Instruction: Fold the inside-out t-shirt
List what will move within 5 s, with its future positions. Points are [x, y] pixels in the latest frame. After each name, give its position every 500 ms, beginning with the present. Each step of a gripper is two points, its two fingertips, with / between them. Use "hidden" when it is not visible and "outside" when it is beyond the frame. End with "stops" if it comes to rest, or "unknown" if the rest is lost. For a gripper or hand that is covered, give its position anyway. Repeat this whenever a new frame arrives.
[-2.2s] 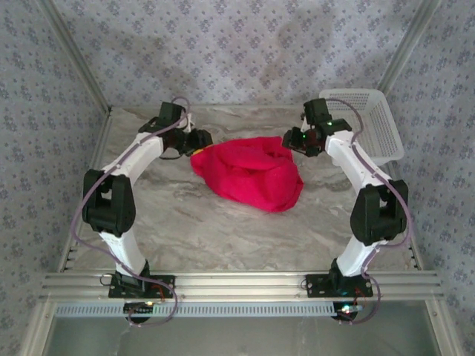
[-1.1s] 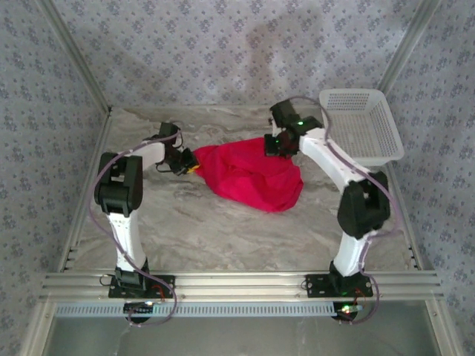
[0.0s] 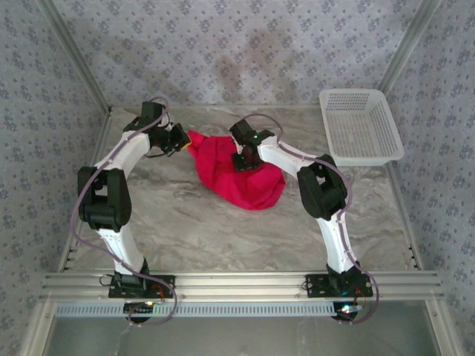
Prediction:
red t-shirt: [239, 169] [236, 160] [229, 141] [239, 155] [245, 159] [244, 158] [244, 158] [245, 155] [242, 126] [235, 119] [229, 144]
robot's left gripper: [189, 143]/[189, 143] [160, 125]/[160, 125] [149, 122]/[149, 122] [171, 157]/[182, 152] [181, 170]/[192, 171] [168, 165]/[173, 166] [167, 161]/[176, 161] [174, 162]/[174, 162] [139, 98]/[139, 98] [135, 80]/[135, 80] [139, 104]/[139, 104]
robot's right gripper: [239, 167]/[246, 165] [276, 105]/[277, 105] [301, 113]/[301, 113] [290, 131]/[291, 131] [292, 129]/[292, 129] [293, 128]/[294, 128] [293, 128]/[293, 128] [290, 127]/[291, 127] [324, 93]/[325, 93] [337, 84]/[337, 84] [308, 117]/[308, 118]

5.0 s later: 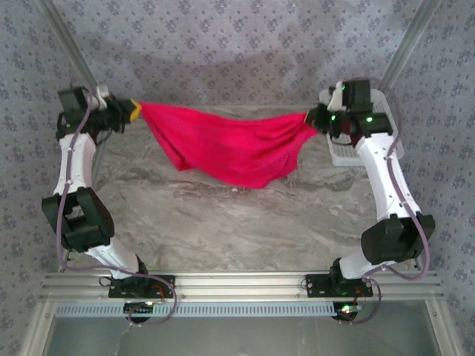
red t-shirt: [229, 144] [229, 168] [229, 168] [232, 166] [230, 167] [229, 167] [226, 170] [226, 171] [226, 171] stops
robot's left gripper: [139, 107]/[139, 107] [167, 148]/[178, 143] [256, 164]/[266, 172] [254, 145]/[254, 145] [253, 146]/[253, 146] [246, 148]/[246, 148] [231, 154]/[232, 154] [243, 161]/[250, 162] [251, 167]/[259, 169] [257, 169]/[257, 169] [262, 148]/[262, 148]
robot's right gripper: [307, 119]/[308, 119] [285, 147]/[285, 147] [282, 148]/[282, 148] [287, 151]/[288, 152] [286, 145]/[294, 147] [271, 164]/[273, 165] [274, 184]/[275, 184] [271, 179]/[272, 179] stops

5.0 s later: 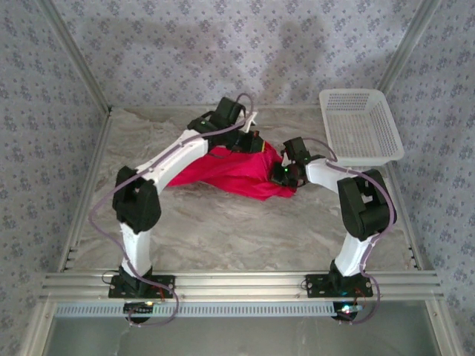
robot's left gripper: [262, 148]/[262, 148] [238, 182]/[238, 182] [241, 177]/[241, 177] [239, 174]/[239, 174] [243, 168]/[243, 168] [243, 168]/[243, 168] [243, 168]/[243, 168] [242, 161]/[242, 161] [225, 167]/[225, 167] [223, 168]/[223, 168] [181, 172]/[188, 168]
robot's right gripper: [271, 180]/[271, 180] [273, 178]/[273, 179] [251, 172]/[264, 175] [258, 166]/[258, 167] [272, 147]/[276, 149] [260, 171]/[269, 173] [262, 158]/[263, 158] [261, 131]/[262, 131] [263, 133]/[272, 137] [240, 162]/[252, 166] [258, 150]/[258, 151]

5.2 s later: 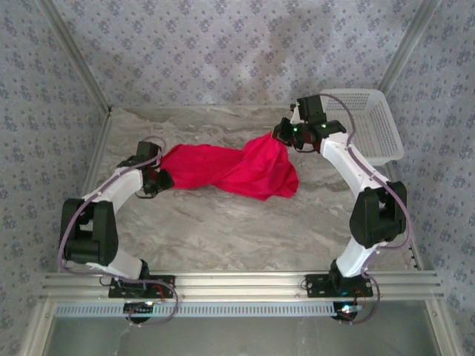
red t-shirt: [232, 168] [232, 168] [232, 168] [228, 150] [220, 128] [216, 126] [229, 162] [234, 177] [234, 177] [238, 168] [238, 166]
robot's left gripper: [162, 187]/[170, 184] [140, 196]/[150, 191] [143, 188]/[151, 184] [143, 172]/[143, 172] [82, 80]/[82, 80] [60, 71]/[60, 71] [144, 108]/[145, 107] [154, 151]/[163, 147] [177, 224]/[187, 220] [173, 196]/[173, 196] [144, 195]/[145, 195]
robot's right gripper: [273, 136]/[274, 136] [276, 140]/[277, 140] [276, 140]/[276, 140] [283, 138]/[283, 138] [331, 75]/[331, 75] [356, 67]/[356, 67] [313, 105]/[313, 105] [288, 134]/[299, 142] [260, 201]/[274, 204] [264, 200]/[265, 200] [280, 185]/[280, 185]

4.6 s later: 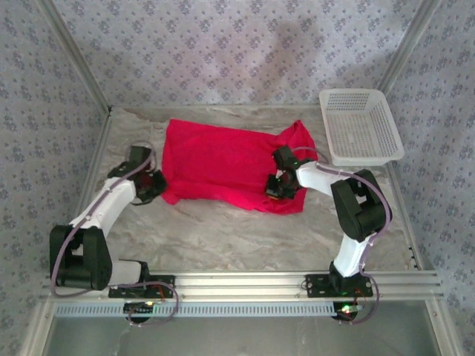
red t-shirt: [239, 166] [237, 165] [239, 165] [240, 164] [230, 151] [230, 161] [232, 169] [235, 174] [238, 180] stops
robot's left gripper: [161, 190]/[161, 190] [141, 196]/[144, 193] [151, 202]/[159, 198] [158, 197]/[158, 197] [131, 132]/[131, 132] [135, 126]/[136, 125] [159, 156]/[170, 151] [250, 161]/[263, 161] [261, 171]/[261, 171] [246, 173]/[246, 173] [246, 176]/[246, 176]
robot's right gripper: [270, 195]/[270, 195] [280, 183]/[280, 184] [277, 175]/[278, 175] [278, 176]/[279, 177] [299, 140]/[300, 140] [301, 133]/[302, 133] [284, 145]/[296, 153] [293, 183]/[305, 190] [287, 180]/[298, 187] [298, 173]/[299, 173] [291, 170]/[299, 174]

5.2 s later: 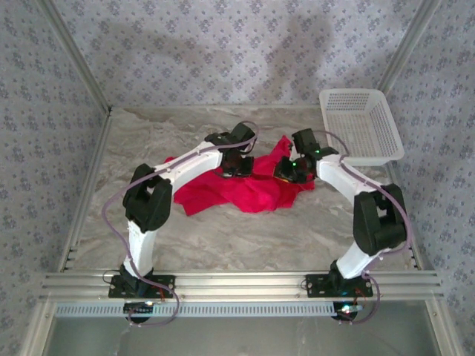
robot's left gripper: [244, 174]/[244, 174] [242, 174]/[242, 174] [238, 174]/[238, 174] [238, 175]/[238, 175] [225, 159]/[225, 159] [231, 166]/[231, 166] [234, 168]/[234, 168] [233, 167]/[233, 167] [238, 164]/[245, 162] [256, 177]/[263, 177] [255, 179]/[265, 179]
robot's right gripper: [276, 175]/[281, 177] [279, 148]/[282, 150] [272, 166]/[280, 169] [262, 171]/[268, 173] [281, 149]/[281, 149] [286, 192]/[292, 195] [261, 178]/[270, 180] [256, 170]/[257, 170] [277, 159]/[278, 159] [277, 163]/[278, 164] [277, 164]/[278, 164]

